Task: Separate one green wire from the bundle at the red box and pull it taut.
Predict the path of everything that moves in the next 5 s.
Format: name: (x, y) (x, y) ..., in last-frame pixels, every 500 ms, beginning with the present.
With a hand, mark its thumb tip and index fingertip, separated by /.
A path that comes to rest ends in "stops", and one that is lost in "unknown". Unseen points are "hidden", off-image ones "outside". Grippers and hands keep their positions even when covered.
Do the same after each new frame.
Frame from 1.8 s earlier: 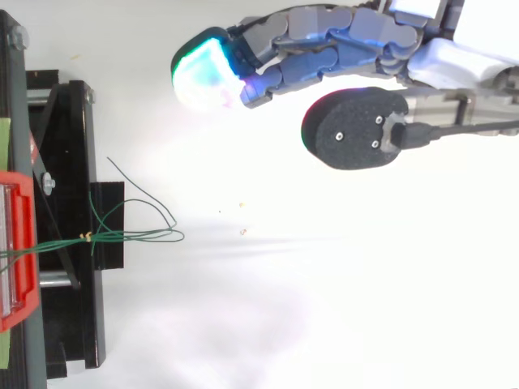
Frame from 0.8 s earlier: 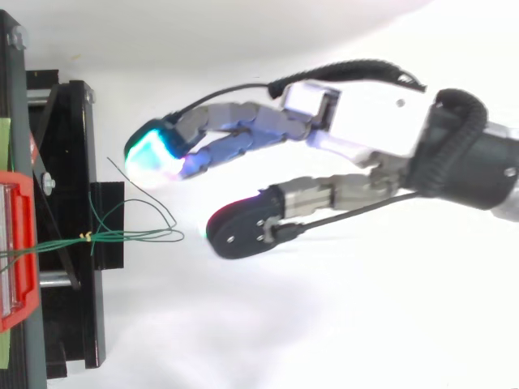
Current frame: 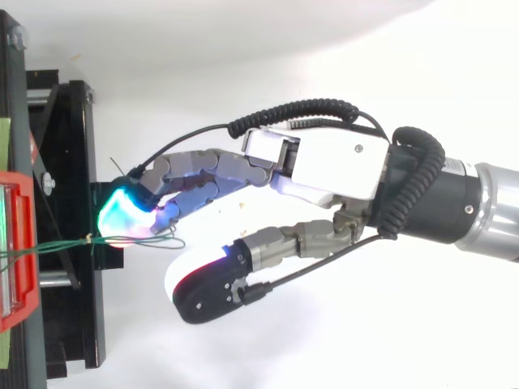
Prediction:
bundle of green wires: (101, 235) (99, 233) (101, 232) (99, 231) (100, 235) (102, 243) (105, 241) (107, 236) (113, 242) (114, 245) (111, 247)
five-fingered robot hand: (171, 296)/(114, 240) (135, 306)/(87, 259) (120, 298)/(84, 259) (112, 277)/(89, 246) (106, 285)/(90, 251) (103, 306)/(85, 270) (103, 293)/(82, 270) (100, 279)/(81, 262) (96, 289)/(78, 272) (117, 304)/(89, 276) (121, 294)/(98, 272)

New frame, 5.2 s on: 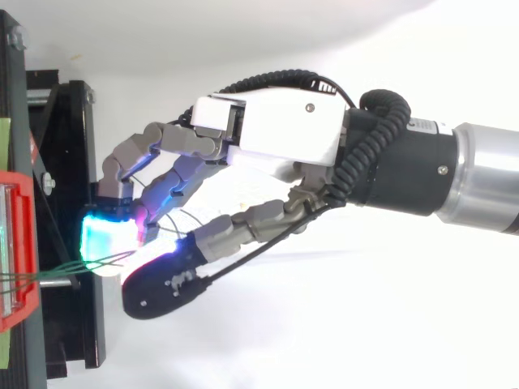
bundle of green wires: (109, 247) (114, 249) (114, 253) (116, 260) (117, 266) (118, 273) (119, 271) (122, 280) (125, 286) stops
five-fingered robot hand: (122, 290)/(102, 271) (124, 304)/(102, 277) (120, 293)/(109, 277) (127, 297)/(116, 278) (134, 301)/(123, 279) (144, 301)/(129, 276) (129, 285)/(134, 277) (118, 280)/(112, 281) (120, 301)/(109, 292) (125, 306)/(115, 295) (132, 307)/(123, 297)

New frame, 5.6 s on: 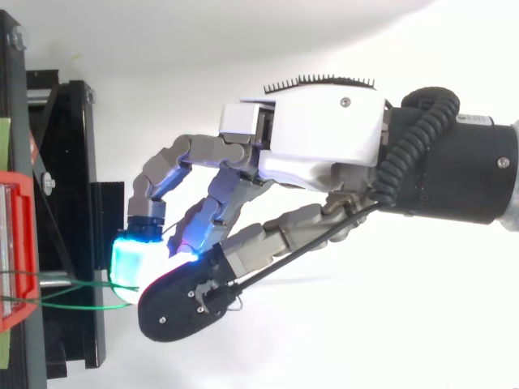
bundle of green wires: (123, 284) (124, 284) (125, 284) (125, 284) (124, 282) (126, 283) (140, 284) (148, 283) (144, 278) (146, 276) (148, 275)
five-fingered robot hand: (139, 309)/(133, 298) (144, 311)/(133, 298) (148, 314)/(132, 298) (152, 319)/(132, 297) (129, 286)/(131, 294) (118, 272)/(124, 291) (112, 271)/(115, 290) (112, 282)/(112, 297) (115, 295)/(113, 306) (132, 314)/(115, 300) (144, 314)/(130, 305)

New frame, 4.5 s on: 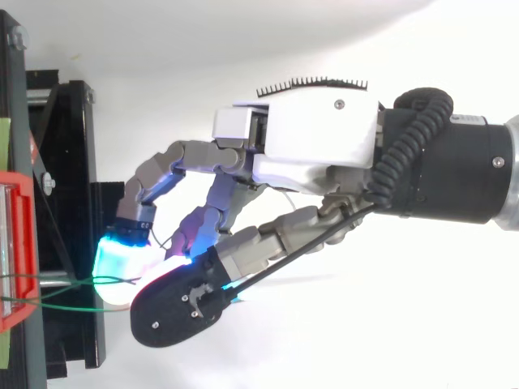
bundle of green wires: (146, 276) (148, 275) (152, 251) (156, 247) (160, 243) (162, 240) (160, 243) (161, 248) (160, 253) (160, 254) (162, 234)
five-fingered robot hand: (132, 314)/(115, 300) (144, 314)/(130, 305) (163, 271)/(153, 266) (181, 265)/(176, 257) (199, 259)/(198, 248) (214, 256)/(215, 243) (213, 263)/(215, 249) (210, 267)/(216, 254) (206, 275)/(216, 262) (208, 272)/(218, 260) (234, 238)/(237, 231)

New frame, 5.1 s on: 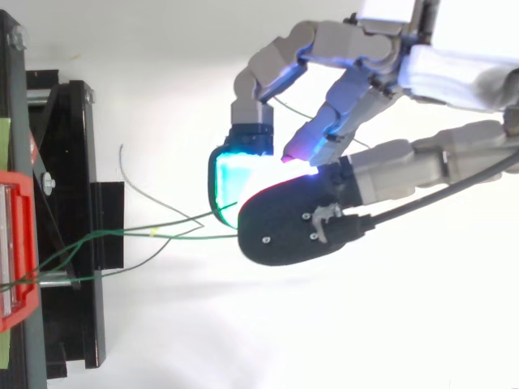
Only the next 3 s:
bundle of green wires: (163, 229) (155, 223) (136, 228) (139, 247) (136, 248) stops
five-fingered robot hand: (240, 230)/(242, 224) (238, 213)/(238, 223) (217, 220)/(203, 241) (215, 249)/(193, 259) stops

